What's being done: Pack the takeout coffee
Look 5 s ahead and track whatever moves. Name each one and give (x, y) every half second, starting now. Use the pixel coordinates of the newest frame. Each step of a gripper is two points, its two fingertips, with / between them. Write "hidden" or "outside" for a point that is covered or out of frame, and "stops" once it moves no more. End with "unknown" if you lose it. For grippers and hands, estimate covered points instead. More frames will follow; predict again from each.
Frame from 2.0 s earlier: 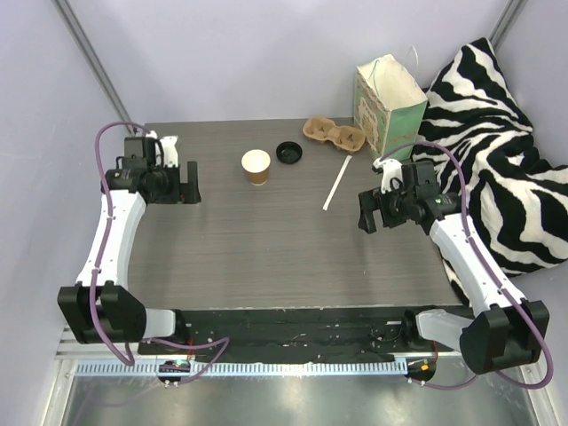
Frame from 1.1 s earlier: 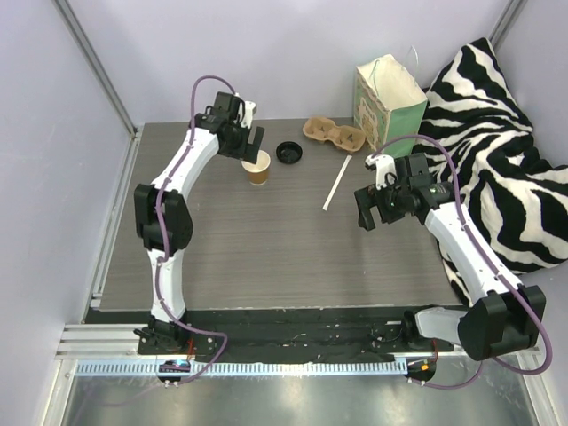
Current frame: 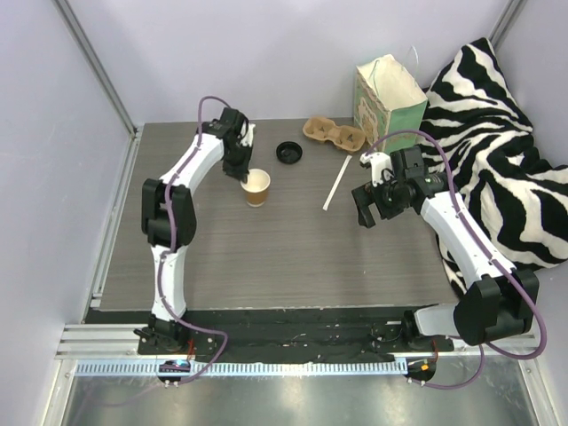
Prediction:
brown paper cup: (256, 187) (275, 221) (281, 224) stops
black plastic lid: (288, 153) (288, 153) (288, 153) (288, 153) (288, 153) (288, 153) hidden hidden hidden (277, 145) (292, 206)
robot's left gripper: (247, 182)/(247, 182) (267, 213)/(267, 213) (273, 217)/(274, 218) (268, 212)/(279, 216) (264, 142)/(284, 154) (285, 155)/(299, 167) (288, 155)/(301, 168) (283, 163)/(290, 173) (276, 178)/(276, 178) (285, 156)/(286, 156) (299, 218)/(299, 218)
robot's right gripper: (360, 222)/(386, 208) (357, 219)/(382, 206) (357, 220)/(382, 206) (357, 220)/(381, 206) (356, 220)/(380, 206) (356, 222)/(381, 208) (358, 222)/(382, 208) (357, 222)/(381, 209) (357, 214)/(380, 198) (357, 192)/(376, 162) (341, 215)/(346, 172)

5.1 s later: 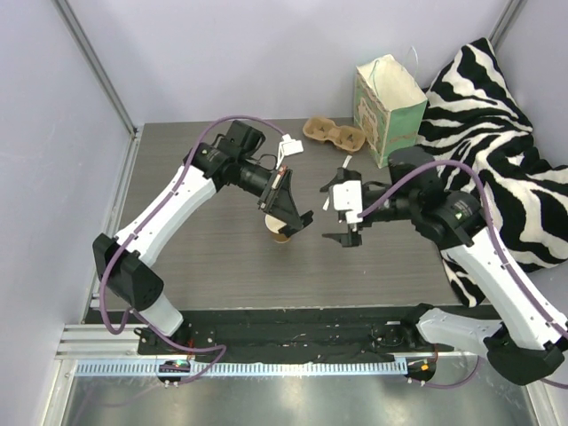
black plastic lid: (296, 224) (300, 232) (298, 231) (289, 210) (281, 193) (276, 201) (276, 202) (276, 202) (277, 206) (277, 217) (277, 218)
robot's left gripper: (303, 226)/(303, 226) (305, 233)/(305, 233) (304, 229)/(304, 229) (203, 132)/(220, 123) (201, 174)/(226, 173) (245, 193)/(254, 196) (260, 199)/(266, 202) (263, 198)/(268, 200) (266, 199)/(266, 199) (265, 213)/(265, 213) (269, 211)/(269, 211)
robot's right gripper: (323, 232)/(321, 190) (309, 248)/(304, 218) (304, 237)/(304, 233) (300, 196)/(302, 193) (282, 194)/(284, 194) (279, 202)/(280, 202) (279, 203)/(280, 203) (279, 203)/(280, 204) (279, 205)/(281, 205) (299, 193)/(309, 196) (304, 200)/(310, 202)

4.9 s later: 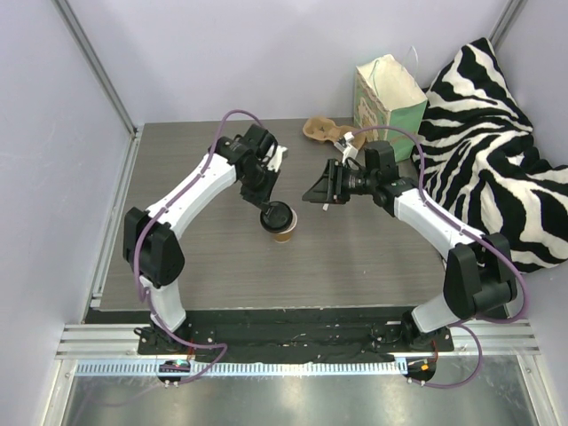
robot's left gripper: (267, 210)/(267, 210) (270, 213)/(271, 213) (272, 211)/(272, 211) (273, 211)/(273, 211) (274, 208)/(274, 208) (273, 209)/(273, 209) (272, 212)/(272, 212) (271, 214)/(271, 214) (271, 214)/(271, 214) (259, 213)/(273, 216) (275, 203)/(277, 202)
robot's right gripper: (304, 198)/(311, 200) (303, 202)/(309, 205) (300, 205)/(306, 208) (300, 205)/(305, 208) (298, 206)/(304, 209) (298, 206)/(303, 208) (297, 206)/(301, 209) (285, 214)/(288, 215) (280, 221)/(281, 222) stops

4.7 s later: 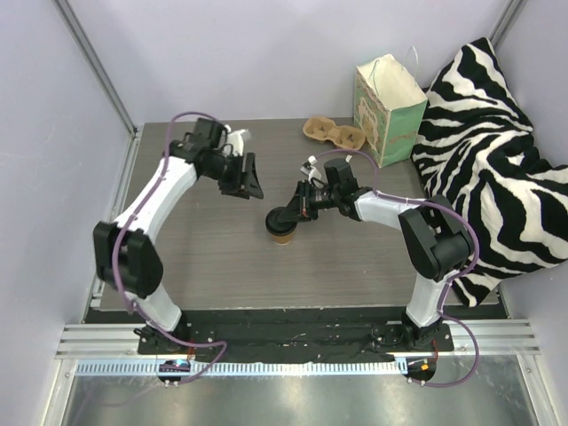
robot's left gripper: (252, 198)/(265, 197) (282, 212)/(282, 212) (281, 214)/(281, 214) (278, 218)/(278, 218) (277, 220)/(277, 220) (277, 220)/(277, 220) (276, 214)/(276, 214) (282, 223)/(282, 223) stops

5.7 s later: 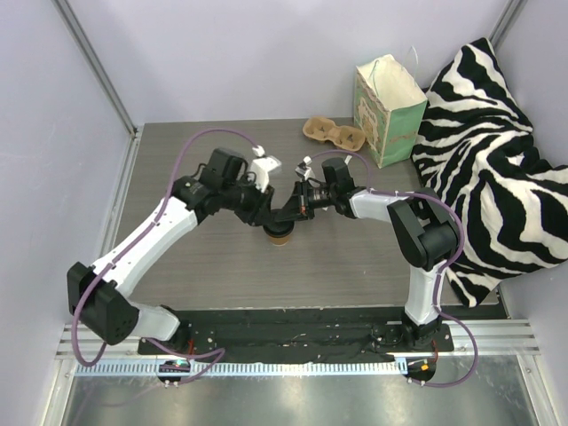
robot's left gripper: (267, 216)/(272, 220) (278, 227)/(279, 231) (281, 231)/(282, 234) (282, 228)/(283, 229) (282, 227)/(282, 229) (274, 244)/(274, 245) (284, 224)/(284, 226) (281, 231)/(281, 234) (281, 221)/(281, 224) (278, 229)/(278, 233) (253, 205)/(261, 213)

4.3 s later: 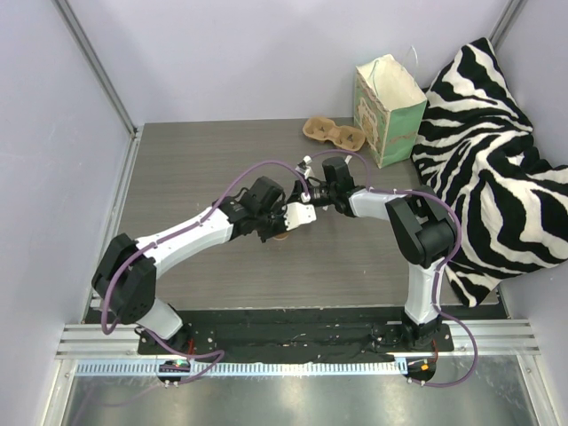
brown paper cup: (280, 222) (280, 222) (281, 221) (282, 221) (282, 221) (275, 222) (270, 221) (280, 219) (288, 219) (296, 220) (297, 220)
black plastic lid: hidden (280, 217) (280, 216) (282, 215) (282, 216) (274, 217) (268, 216) (276, 214) (285, 213) (296, 214) (297, 214)
robot's left gripper: (278, 228)/(279, 231) (266, 215)/(272, 225) (250, 223)/(256, 224) (262, 216)/(267, 216) (261, 203)/(270, 202) (239, 224)/(249, 218) (247, 225)/(255, 217) (256, 220)/(262, 213) (265, 215)/(271, 209) (276, 207)/(280, 205) (299, 209)/(301, 208)
robot's right gripper: (276, 220)/(277, 220) (276, 217)/(276, 218) (286, 191)/(291, 197) (295, 199)/(305, 206) (293, 204)/(304, 210) (277, 226)/(288, 231) (267, 226)/(277, 231) (295, 217)/(305, 224) (297, 223)/(308, 229) (307, 223)/(317, 230) (314, 213)/(316, 215)

